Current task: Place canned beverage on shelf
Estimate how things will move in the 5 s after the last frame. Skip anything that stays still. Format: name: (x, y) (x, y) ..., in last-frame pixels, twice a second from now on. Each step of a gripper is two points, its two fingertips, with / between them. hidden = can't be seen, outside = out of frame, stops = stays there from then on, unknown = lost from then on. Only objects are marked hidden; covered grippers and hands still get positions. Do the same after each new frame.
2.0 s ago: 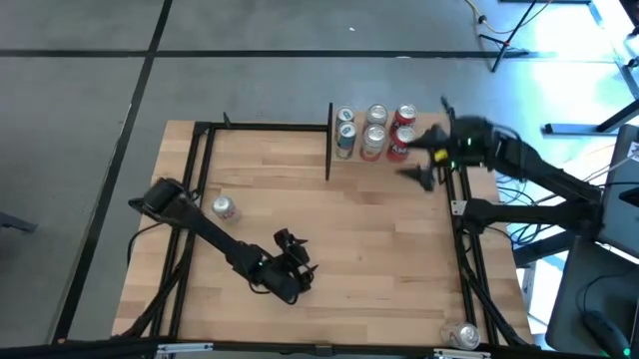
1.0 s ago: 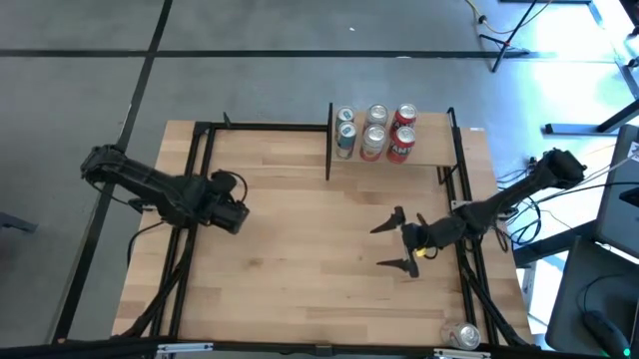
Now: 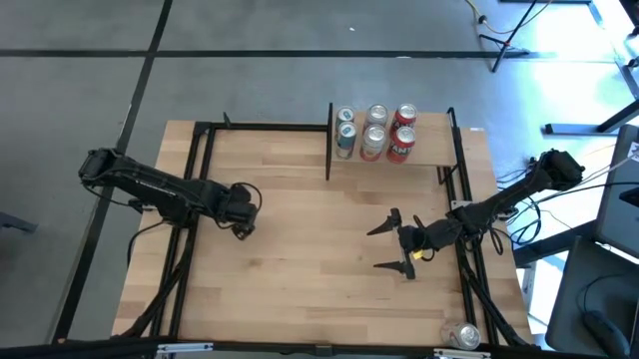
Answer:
robot's left gripper: (233, 210)/(244, 223) (278, 222)/(285, 237) (317, 241)/(323, 258) (325, 249)/(332, 268) (324, 247)/(330, 270) (297, 234)/(303, 257) (294, 221)/(308, 239) (312, 234)/(322, 255) (312, 241)/(320, 263) stops
robot's right gripper: (372, 265)/(367, 235) (368, 269)/(362, 240) (367, 277)/(363, 250) (370, 281)/(365, 253) (370, 281)/(365, 253) (366, 281)/(363, 253) (343, 269)/(346, 242) (338, 268)/(342, 241) (344, 261)/(349, 234) (344, 275)/(343, 246) (332, 272)/(332, 244)

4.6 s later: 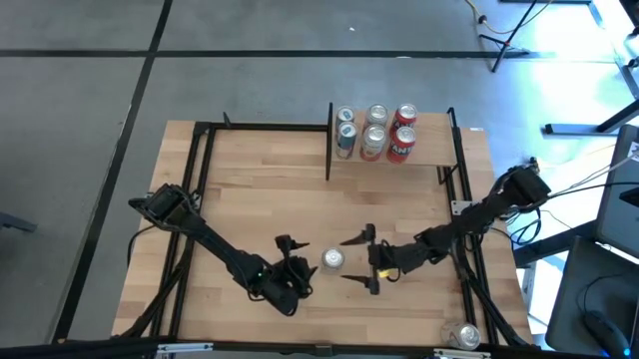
silver Diet Coke can: (332, 260) (332, 259) (332, 259) (342, 244) (389, 206) (415, 182) (428, 169) (435, 155) (432, 143) (434, 131) (430, 126)
robot's right gripper: (340, 274)/(340, 245) (331, 273)/(331, 245) (325, 269)/(325, 246) (334, 252)/(336, 233) (378, 213)/(384, 193) (418, 179)/(428, 162) (430, 166)/(442, 150) (430, 153)/(444, 140) (425, 145)/(438, 132) (426, 128)/(439, 118) (421, 127)/(433, 118)

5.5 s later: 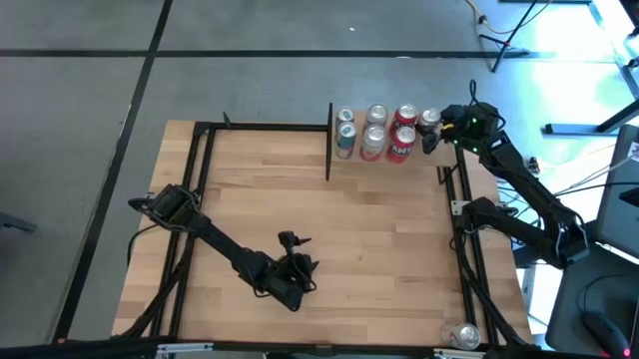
silver Diet Coke can: (426, 125) (428, 128) (429, 128) (429, 128) (429, 128) (429, 133) (429, 146) (429, 164) (431, 180) (431, 183) (416, 191)
robot's right gripper: (416, 124)/(430, 115) (427, 118)/(442, 107) (429, 123)/(443, 114) (422, 123)/(435, 115) (424, 121)/(434, 115) (427, 129)/(436, 121) (433, 137)/(442, 129) (435, 154)/(441, 144) (438, 172)/(440, 161) (439, 180)/(440, 169) (433, 155)/(435, 145)

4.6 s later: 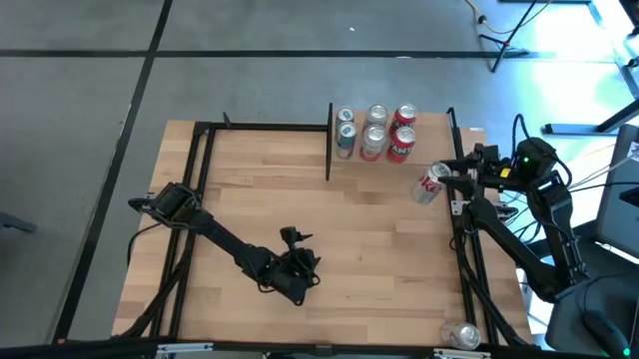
silver Diet Coke can: (430, 182) (413, 193) (396, 204) (378, 214) (365, 231) (351, 248) (345, 254) stops
robot's left gripper: (313, 235)/(321, 257) (316, 234)/(323, 256) (316, 234)/(323, 256) (315, 237)/(322, 258) (315, 240)/(321, 261) (315, 239)/(322, 261) (316, 241)/(322, 263) (313, 239)/(319, 261) (320, 223)/(328, 243) (329, 234)/(335, 256) (330, 239)/(334, 261)
robot's right gripper: (440, 175)/(440, 164) (430, 153)/(433, 143) (415, 171)/(414, 159) (381, 214)/(380, 199) (358, 253)/(355, 238) (346, 262)/(343, 247) (344, 260)/(342, 242) (357, 264)/(355, 239) (359, 269)/(363, 246) (354, 260)/(361, 238) (359, 278)/(362, 254)

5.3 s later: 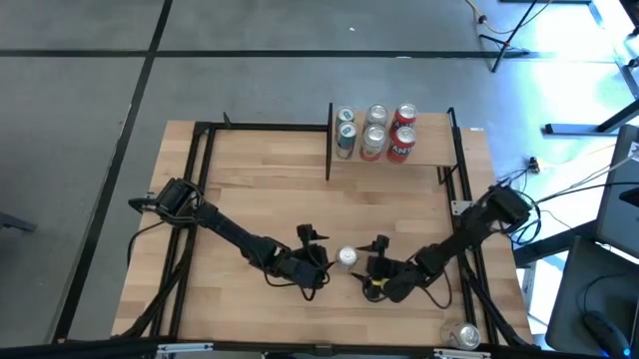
silver Diet Coke can: (346, 257) (347, 262) (348, 262) (349, 262) (380, 226) (417, 182) (434, 154) (432, 139) (429, 129) stops
robot's right gripper: (350, 272)/(356, 250) (338, 275)/(341, 251) (336, 277)/(339, 253) (336, 273)/(338, 255) (361, 237)/(368, 218) (410, 179)/(421, 164) (422, 155)/(436, 143) (421, 142)/(435, 132) (418, 133)/(431, 125) (412, 131)/(428, 122) (420, 120)/(437, 110)

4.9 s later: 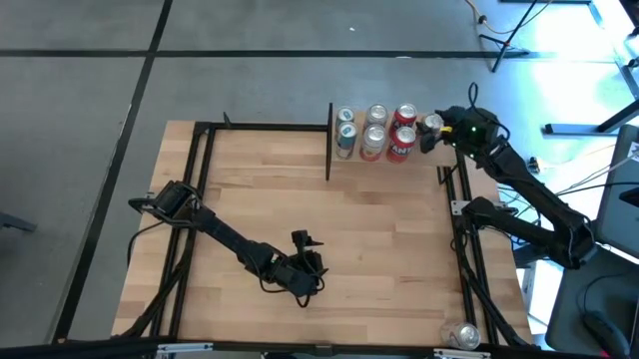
robot's left gripper: (324, 245)/(328, 267) (324, 245)/(328, 267) (327, 247)/(330, 271) (326, 248)/(330, 272) (328, 260)/(330, 284) (338, 278)/(336, 303) stops
robot's right gripper: (418, 122)/(435, 112) (421, 135)/(434, 123) (409, 186)/(415, 169) (398, 243)/(402, 222) (421, 302)/(424, 279) (455, 333)/(466, 315) (458, 342)/(471, 324) (459, 341)/(472, 323) (463, 347)/(475, 327) stops

